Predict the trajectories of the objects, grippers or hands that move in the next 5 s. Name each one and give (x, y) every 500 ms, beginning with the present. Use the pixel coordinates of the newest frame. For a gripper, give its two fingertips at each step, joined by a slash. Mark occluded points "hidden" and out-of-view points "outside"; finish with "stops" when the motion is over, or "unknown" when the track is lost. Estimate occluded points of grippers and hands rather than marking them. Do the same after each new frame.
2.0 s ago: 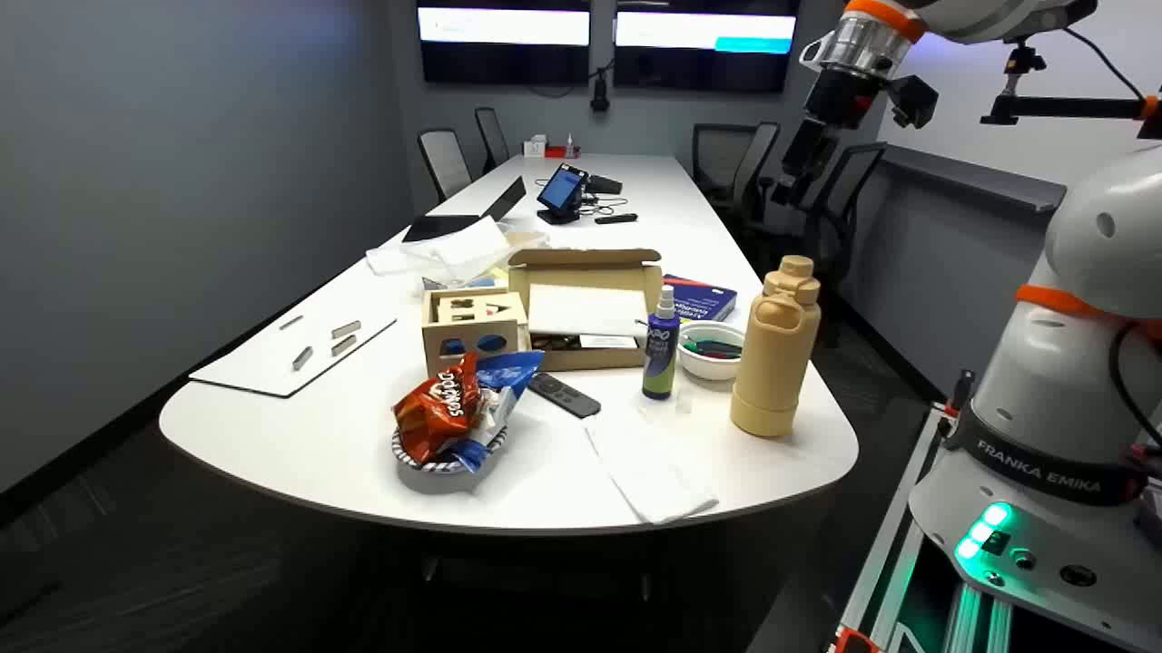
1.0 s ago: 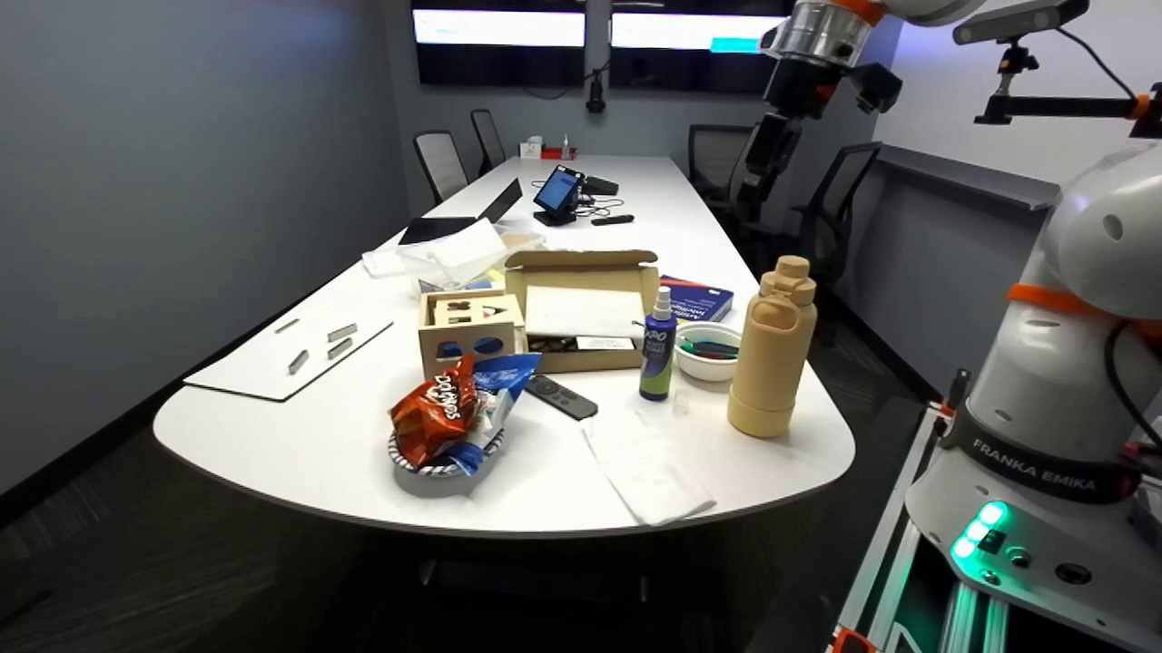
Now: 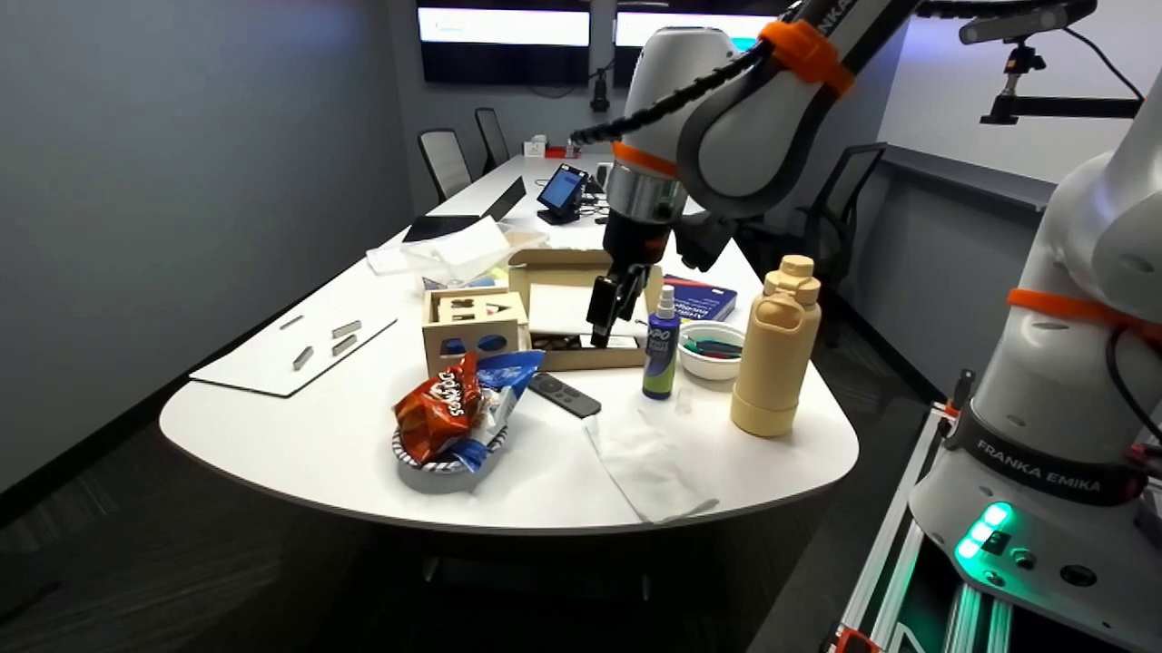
gripper: (621, 319)/(599, 346) (591, 358)/(582, 368) (567, 373)/(567, 373) (552, 376)/(552, 376) (549, 374)/(549, 374) (554, 382)/(554, 383) (552, 390)/(551, 390) (552, 388)/(551, 388) (540, 361)/(539, 361) (575, 311)/(572, 315) (635, 301)/(619, 331)

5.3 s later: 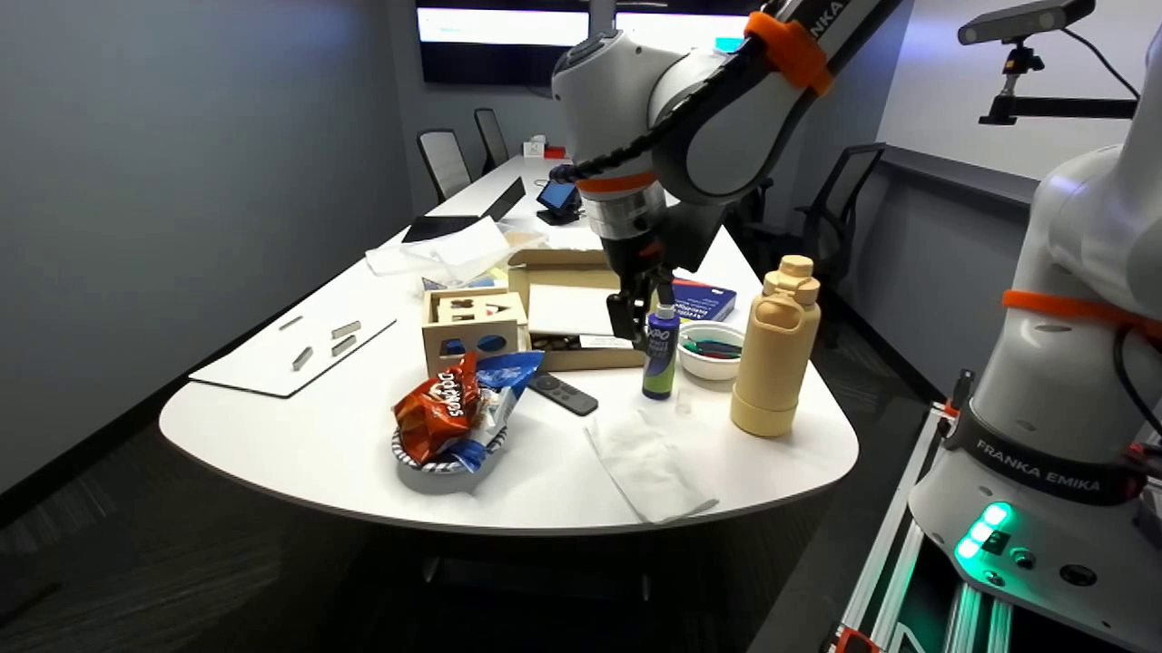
gripper: (665, 304)/(643, 346) (703, 312)/(676, 352) (713, 331)/(682, 367) (713, 352)/(682, 379) (716, 363)/(685, 387) (711, 366)/(682, 388) (705, 366)/(676, 388) (699, 364)/(670, 386) (686, 370)/(659, 393) (688, 374)/(663, 399) (689, 378)/(665, 402)

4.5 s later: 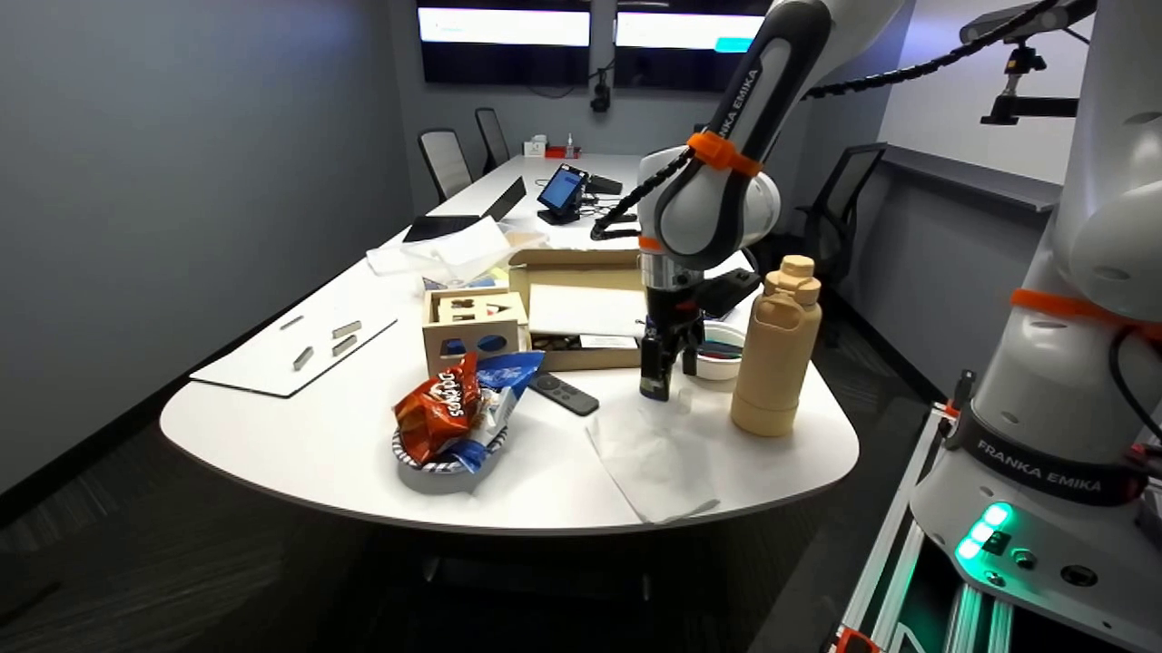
clear plastic cap: (683, 401) (683, 401) (683, 401) (683, 401) (677, 392) (670, 375) (659, 334) (648, 293) (640, 265) (648, 266) (654, 271)
gripper: (688, 375)/(663, 399) (689, 377)/(664, 402) (685, 384)/(666, 405) (682, 392)/(676, 399) (682, 389)/(676, 397) (673, 366)/(667, 373) (660, 320)/(654, 327) (646, 280)/(640, 287) (637, 254)/(629, 260) (647, 258)/(639, 264) (650, 265)/(642, 272)

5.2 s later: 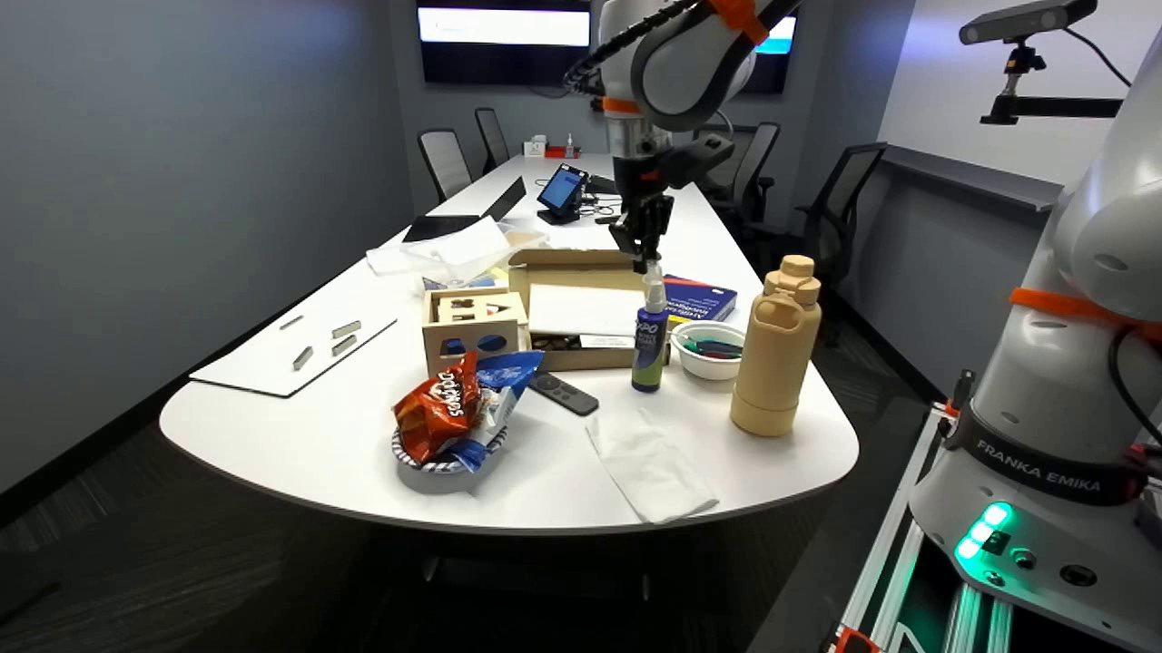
clear plastic cap: (654, 272) (655, 273) (657, 273) (659, 274) (660, 282) (661, 289) stops
gripper: (649, 265)/(641, 271) (652, 265)/(644, 272) (657, 265)/(649, 272) (657, 266)/(649, 272) (656, 269)/(648, 275) (659, 284)/(651, 290) (667, 278)/(643, 293) (665, 259)/(630, 278) (652, 223)/(613, 240) (667, 238)/(629, 260) (671, 272)/(633, 292)

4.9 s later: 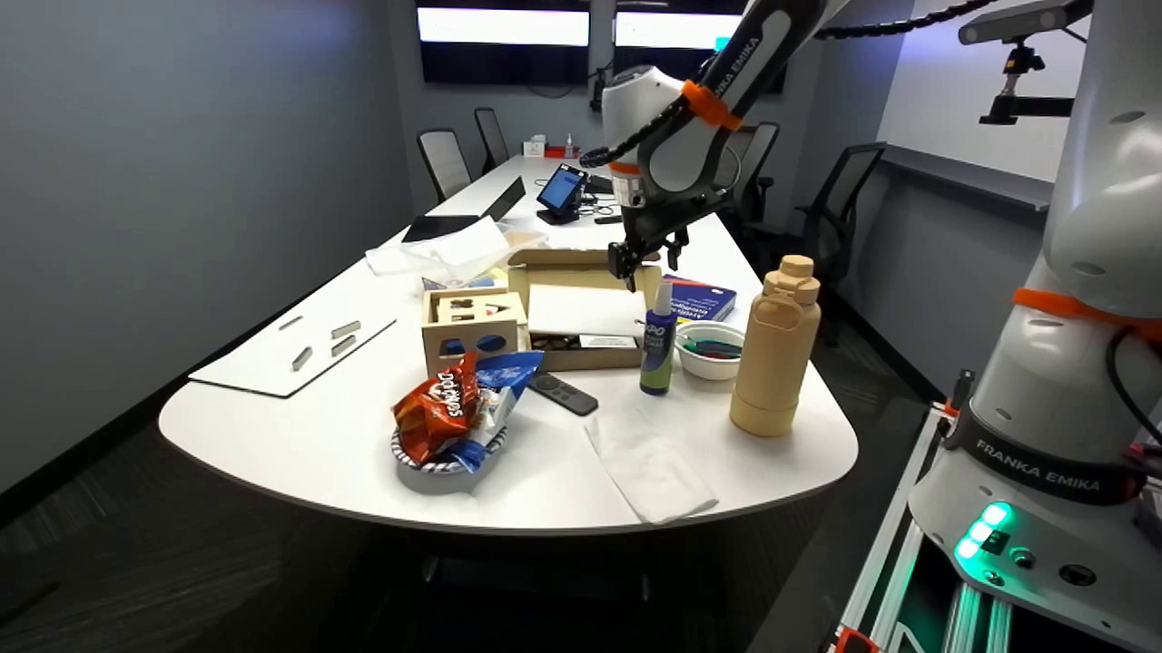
gripper: (671, 269)/(634, 289) (678, 280)/(640, 296) (692, 289)/(655, 300) (687, 298)/(652, 304) (693, 309)/(661, 314) (698, 316)/(670, 318) (680, 321)/(654, 319) (667, 323)/(641, 318) (657, 327)/(632, 321) (654, 324)/(630, 317) (656, 316)/(633, 308)

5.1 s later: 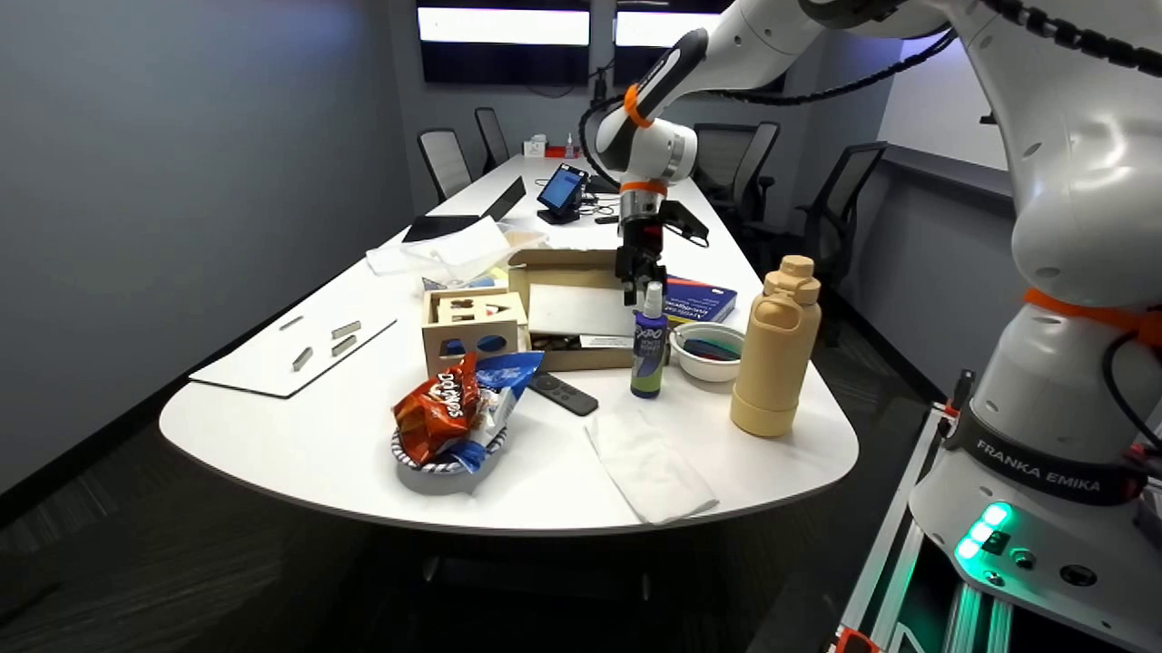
gripper: (657, 315)/(634, 307) (659, 316)/(636, 306) (657, 324)/(634, 313) (656, 322)/(633, 311) (656, 321)/(633, 310) (657, 325)/(634, 314) (654, 329)/(635, 320) (649, 326)/(633, 318) (645, 325)/(637, 321) (645, 330)/(643, 329) (641, 319)/(640, 319)

